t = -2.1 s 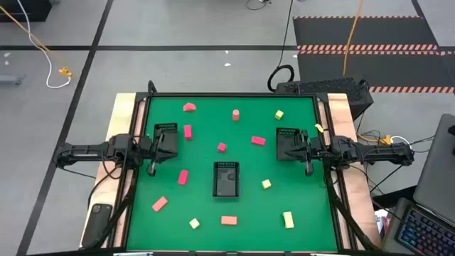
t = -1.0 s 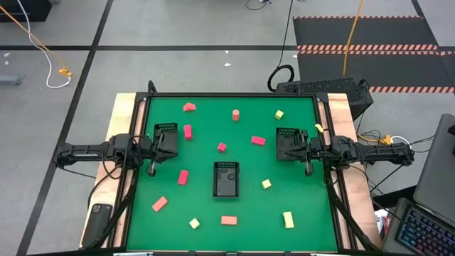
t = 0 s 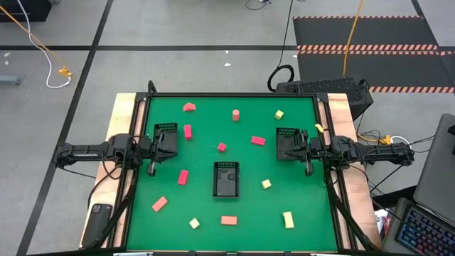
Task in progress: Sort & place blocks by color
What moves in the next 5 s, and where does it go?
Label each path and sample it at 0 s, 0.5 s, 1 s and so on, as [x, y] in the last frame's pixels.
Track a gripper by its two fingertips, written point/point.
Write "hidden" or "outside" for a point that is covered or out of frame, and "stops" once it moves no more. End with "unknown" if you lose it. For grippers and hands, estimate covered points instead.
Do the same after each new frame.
robot's left gripper: [177, 154]/[177, 155] [174, 151]/[174, 152] [176, 138]/[176, 141] [176, 119]/[182, 129] [181, 99]/[190, 105] [192, 96]/[201, 103] [200, 99]/[207, 107] stops
robot's right gripper: [284, 154]/[284, 154] [285, 149]/[285, 149] [287, 141]/[287, 138] [281, 125]/[287, 115] [271, 104]/[278, 95] [273, 110]/[280, 103] [273, 114]/[279, 107] [274, 114]/[280, 106] [274, 116]/[280, 108] [275, 118]/[281, 111] [275, 114]/[278, 110]

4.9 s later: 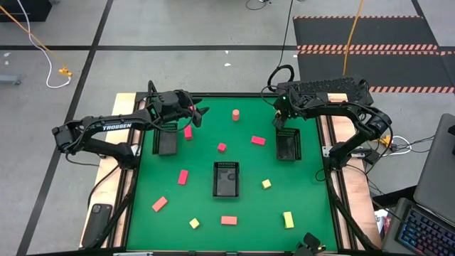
yellow cube: [279, 114] [279, 113] [282, 110] [255, 129] [239, 163] [232, 170] [228, 174] [225, 181] stops
robot's right gripper: [274, 115]/[278, 110] [275, 110]/[278, 106] [277, 110]/[280, 106] [252, 131]/[253, 126] [234, 169]/[234, 163] [228, 173]/[228, 167] [228, 176]/[227, 162] [223, 149]/[225, 135] [219, 148]/[222, 136] stops

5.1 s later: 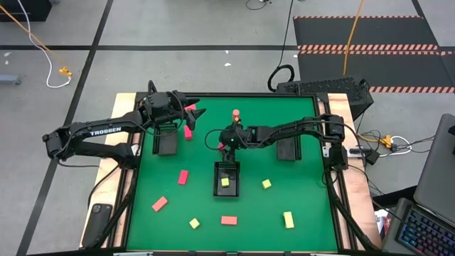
pink cube: [222, 147] [222, 148] [222, 148] hidden hidden hidden [291, 140] stops
robot's left gripper: [200, 100]/[206, 109] [200, 100]/[206, 109] [200, 100]/[206, 109] [200, 101]/[206, 111] [203, 103]/[208, 112] [202, 103]/[208, 112] [202, 103]/[208, 113] [205, 98]/[210, 109] [206, 91]/[212, 102] [213, 91]/[217, 102] [212, 97]/[217, 106]
robot's right gripper: [219, 150]/[222, 138] [218, 152]/[222, 140] [219, 148]/[221, 143] [239, 135]/[241, 130] [278, 136]/[281, 132] [279, 140]/[284, 133] [263, 121]/[271, 110] [263, 108]/[272, 99] [262, 109]/[269, 98] [265, 102]/[274, 93] [250, 114]/[256, 104]

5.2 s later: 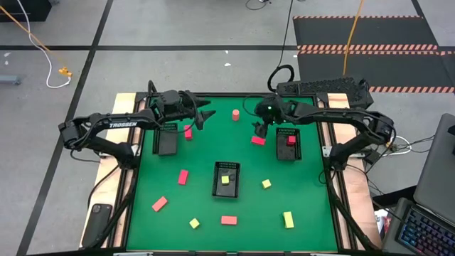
pink rectangular block: [258, 141] [258, 141] [257, 141] [257, 142] [269, 132] [283, 136] hidden [286, 149] stops
robot's left gripper: [211, 102]/[216, 112] [210, 106]/[215, 115] [213, 107]/[217, 116] [212, 110]/[216, 119] [212, 111]/[217, 120] [213, 112]/[217, 121] [213, 114]/[217, 123] [211, 116]/[215, 125] [198, 114]/[206, 120] [188, 114]/[197, 121] [188, 121]/[198, 128]
robot's right gripper: [251, 124]/[256, 113] [259, 137]/[261, 126] [255, 147]/[257, 136] [255, 144]/[256, 139] [263, 132]/[264, 127] [284, 138]/[287, 133] [286, 146]/[288, 142] [284, 147]/[289, 141] [282, 146]/[287, 138] [261, 127]/[265, 118] [258, 122]/[262, 113]

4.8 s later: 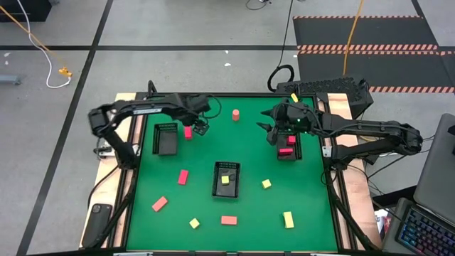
pink rectangular block: [188, 132] [188, 132] [188, 132] [189, 133] [190, 135] [190, 136] [189, 136] [188, 135] [194, 133] hidden [241, 127]
robot's left gripper: [189, 120]/[198, 127] [184, 124]/[195, 130] [184, 126]/[194, 131] [183, 128]/[193, 133] [191, 130]/[201, 136] [188, 132]/[196, 140] [190, 131]/[194, 141] [192, 132]/[193, 137] [205, 128]/[207, 132] [227, 122]/[228, 127] [242, 122]/[243, 127]
robot's right gripper: [257, 122]/[262, 113] [261, 123]/[265, 114] [264, 123]/[268, 114] [264, 124]/[269, 114] [265, 124]/[269, 114] [265, 124]/[269, 115] [265, 124]/[269, 115] [267, 124]/[271, 114] [270, 120]/[275, 111] [271, 121]/[276, 112] [274, 120]/[280, 111]

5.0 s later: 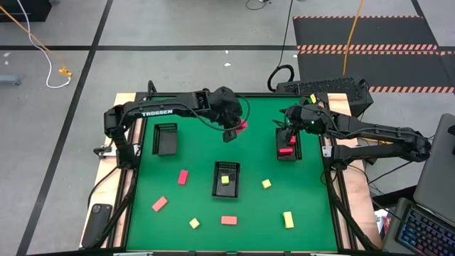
pink rectangular block: [241, 127] [242, 127] [235, 126] [226, 127] [225, 128] [253, 127] [255, 125] [257, 124] [260, 125] stops
robot's left gripper: [242, 122]/[243, 127] [242, 121]/[243, 127] [234, 122]/[235, 128] [223, 122]/[225, 128] [221, 125]/[223, 131] [254, 122]/[254, 129] [257, 120]/[258, 127] [255, 114]/[256, 121] [261, 121]/[261, 128] [261, 121]/[261, 128] [251, 121]/[252, 130]
robot's right gripper: [274, 120]/[280, 111] [276, 120]/[282, 111] [276, 120]/[282, 111] [273, 122]/[279, 113] [270, 123]/[275, 114] [265, 126]/[269, 116] [260, 129]/[262, 119] [259, 133]/[262, 119] [258, 131]/[261, 117] [258, 128]/[259, 121] [262, 129]/[264, 124]

